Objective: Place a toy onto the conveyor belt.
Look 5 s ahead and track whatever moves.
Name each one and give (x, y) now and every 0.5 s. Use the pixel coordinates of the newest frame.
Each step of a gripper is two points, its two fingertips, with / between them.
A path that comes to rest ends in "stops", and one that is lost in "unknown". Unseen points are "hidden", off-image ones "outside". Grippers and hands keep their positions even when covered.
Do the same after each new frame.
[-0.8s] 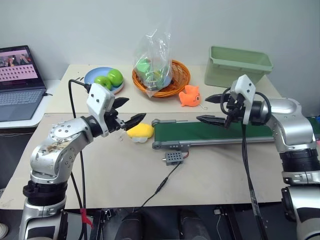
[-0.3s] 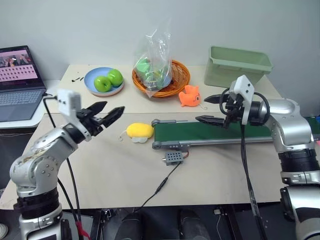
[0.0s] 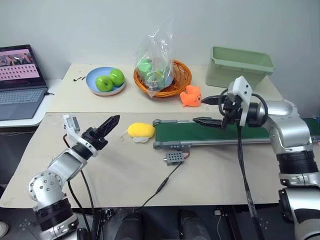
yellow plush toy: (140, 131) (140, 131) (140, 131) (140, 131) (139, 130) (152, 122) (165, 115) (175, 123) (186, 129) (211, 128) (237, 127)
left gripper: (118, 119)/(119, 116) (125, 135)/(128, 122) (130, 139)/(134, 125) (132, 136)/(134, 127) (131, 133)/(133, 128) (147, 125)/(148, 123) (163, 117)/(164, 118) (171, 122)/(170, 128) (177, 122)/(171, 142) (156, 115)/(162, 133) (142, 107)/(155, 124)
right gripper: (201, 101)/(193, 119) (202, 101)/(194, 121) (210, 99)/(201, 118) (213, 97)/(202, 116) (214, 94)/(203, 114) (214, 94)/(203, 114) (214, 94)/(202, 114) (215, 94)/(203, 114) (217, 96)/(204, 115) (219, 97)/(208, 117) (217, 97)/(208, 117)

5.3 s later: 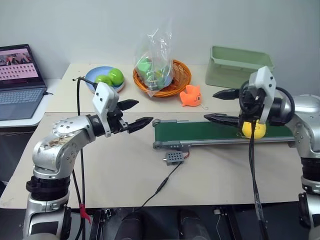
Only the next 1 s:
yellow plush toy: (254, 127) (279, 126) hidden
left gripper: (139, 101)/(153, 118) (134, 98)/(150, 113) (132, 98)/(148, 113)

